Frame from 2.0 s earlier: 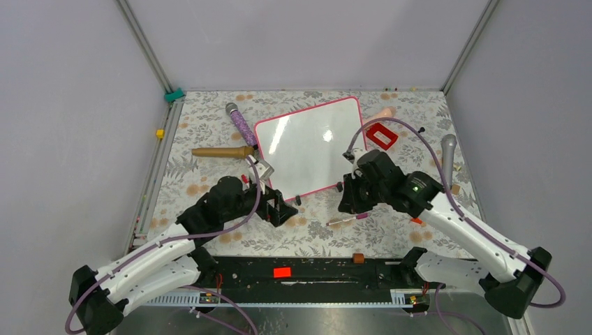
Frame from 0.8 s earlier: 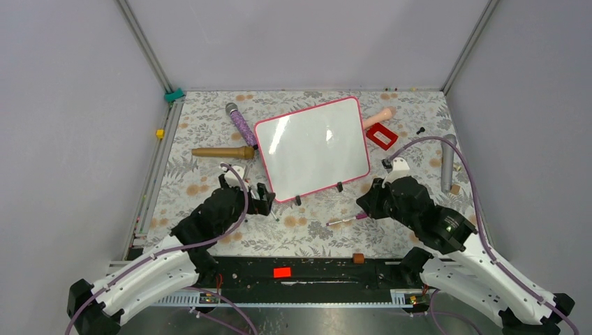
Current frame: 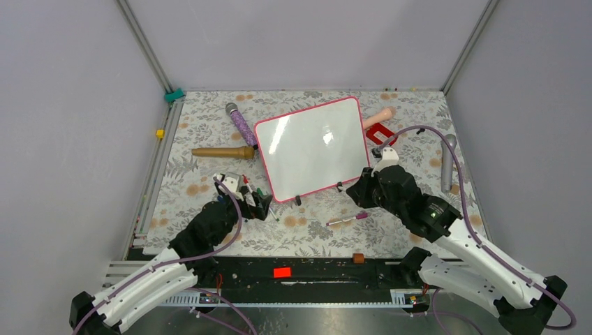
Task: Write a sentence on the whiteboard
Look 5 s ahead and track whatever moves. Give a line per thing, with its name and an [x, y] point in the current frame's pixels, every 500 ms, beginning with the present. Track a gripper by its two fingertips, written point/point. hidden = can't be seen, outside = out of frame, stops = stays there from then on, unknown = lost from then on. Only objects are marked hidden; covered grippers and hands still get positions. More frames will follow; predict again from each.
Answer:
black-ink marker: hidden hidden [347, 189] [348, 188] [346, 189] [343, 184] [339, 179] [336, 178] [331, 175] [325, 170] [313, 153]
robot's left gripper: [247, 187]/[271, 194] [248, 186]/[272, 195] [249, 189]/[273, 197] [244, 185]/[269, 191] [243, 182]/[266, 184] [251, 181]/[273, 184] [255, 176]/[274, 177] [264, 178]/[280, 181] [276, 178]/[276, 178] stops
robot's right gripper: [349, 189]/[350, 189] [340, 190]/[341, 189] [342, 187]/[344, 187] [348, 185]/[350, 185] [344, 184]/[346, 184] [339, 178]/[341, 178] [334, 176]/[335, 176] [330, 174]/[332, 173] [327, 170]/[329, 170] [322, 170]/[323, 169] [293, 140]/[295, 140]

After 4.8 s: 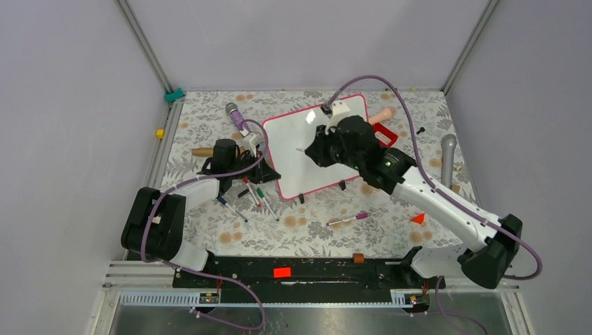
robot's right gripper: [307, 150]/[308, 150] [288, 138]/[290, 137] [280, 130]/[282, 130] [277, 129]/[279, 128] [276, 127]/[278, 126] [282, 136]/[283, 135] [281, 137]/[283, 137] [276, 122]/[277, 121] [275, 126]/[277, 125] [281, 124]/[283, 124] [285, 131]/[287, 130]

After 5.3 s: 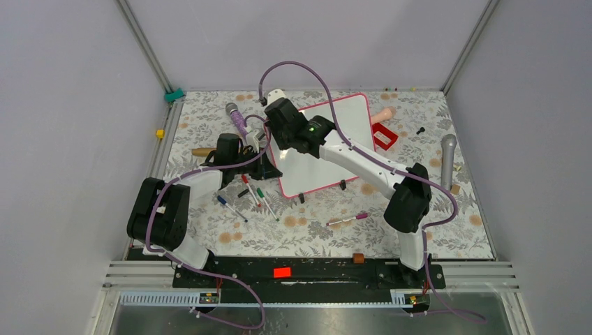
robot's left gripper: [280, 174]/[281, 174] [268, 174]/[284, 177] [262, 177]/[278, 180] [260, 170]/[277, 176] [272, 166]/[276, 169] [282, 164]/[283, 165] stops
robot's right gripper: [282, 138]/[283, 137] [287, 132]/[288, 132] [304, 133]/[305, 132] [307, 129]/[308, 129] [309, 125]/[311, 125] [300, 130]/[301, 130] [296, 127]/[297, 126] [304, 139]/[306, 139] [304, 135]/[305, 134] [310, 130]/[311, 129] [311, 132]/[313, 131]

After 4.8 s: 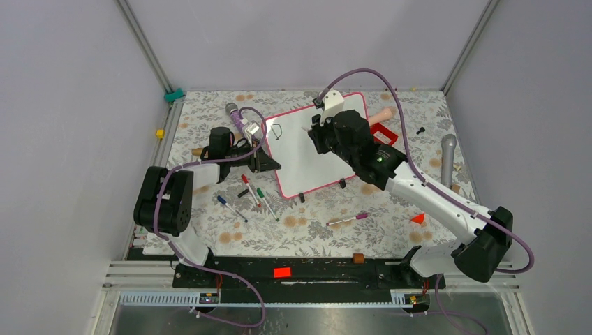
robot's right gripper: [311, 131]/[312, 131] [310, 128]/[312, 127] [304, 127]/[305, 126] [296, 133]/[297, 133] [289, 128]/[290, 128] [288, 128]/[289, 127] [288, 127]/[290, 126] [289, 131]/[291, 130] [290, 133]/[291, 132] [289, 129]/[290, 128] [289, 125]/[291, 124]

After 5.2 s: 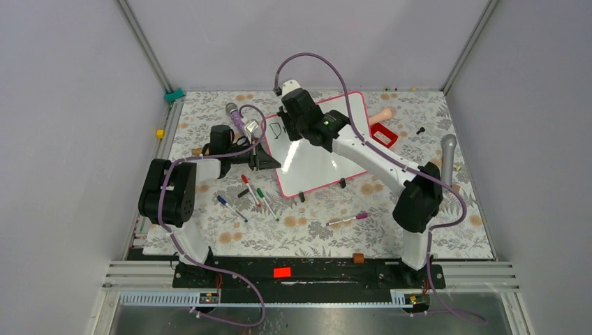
robot's right gripper: [291, 128]/[292, 128] [294, 128]/[296, 127] [292, 129]/[293, 128] [297, 126]/[298, 126] [294, 124]/[296, 123] [292, 129]/[293, 128] [298, 132]/[300, 131] [305, 121]/[307, 120] [304, 122]/[305, 122] [302, 120]/[304, 120] [300, 126]/[301, 125]

